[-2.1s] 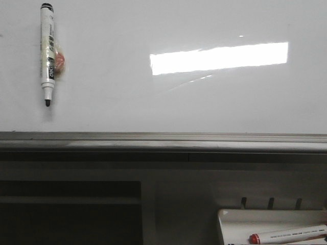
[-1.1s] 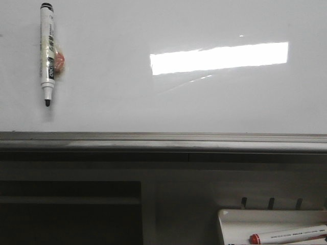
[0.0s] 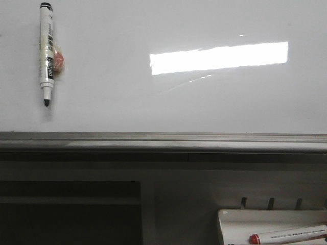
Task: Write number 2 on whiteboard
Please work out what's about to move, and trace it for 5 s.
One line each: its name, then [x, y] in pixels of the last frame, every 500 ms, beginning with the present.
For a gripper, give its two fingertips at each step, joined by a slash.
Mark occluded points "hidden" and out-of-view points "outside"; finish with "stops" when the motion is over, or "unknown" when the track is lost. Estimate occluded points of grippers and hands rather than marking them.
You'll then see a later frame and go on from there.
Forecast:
black-tipped white marker with taped red magnet: [49, 54] [49, 54] [49, 54] [49, 54] [49, 54] [49, 54] [50, 53] [65, 51] [93, 48] [105, 51] [106, 60]
left gripper: outside outside outside outside outside [46, 40]/[69, 70] [58, 55]/[68, 81] [63, 63]/[66, 89] [63, 70]/[72, 96] [64, 76]/[76, 103] [67, 81]/[78, 110]
right gripper: outside outside outside outside outside outside outside outside [234, 34]/[243, 20] [192, 33]/[203, 25] [122, 31]/[137, 33]

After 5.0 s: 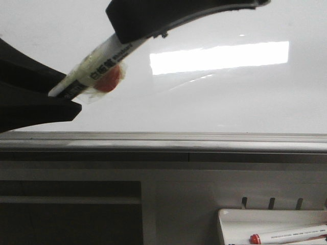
black-tipped white marker with taped red magnet: [106, 60] [110, 55] [128, 33] [150, 13] [163, 25] [135, 73] [152, 41] [140, 23] [95, 20] [72, 22] [43, 38]
left gripper: [67, 81]/[79, 110] [51, 31]/[68, 83] outside outside outside outside outside outside [52, 27]/[60, 61] [42, 33]/[55, 62] [27, 37]/[42, 71]
right gripper: [117, 31]/[131, 34] [120, 27]/[134, 32] [136, 12]/[147, 13] [148, 1]/[157, 0] outside [148, 64]/[151, 50] [176, 26]/[182, 17] [171, 4]/[178, 0] [130, 1]/[137, 0] [115, 0]/[122, 0] outside

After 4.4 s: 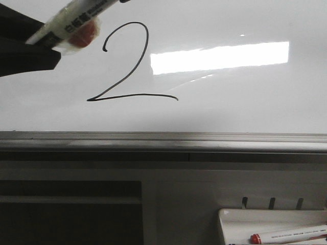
black-tipped white marker with taped red magnet: [80, 17] [51, 34] [23, 50] [33, 56] [35, 56] [43, 89] [46, 102] stops
left gripper: [46, 32]/[59, 59] [31, 36]/[45, 68] [16, 40]/[32, 77] [36, 45]/[45, 83] [38, 45]/[56, 77] [14, 58]/[42, 53] [5, 58]/[31, 42] outside outside outside outside

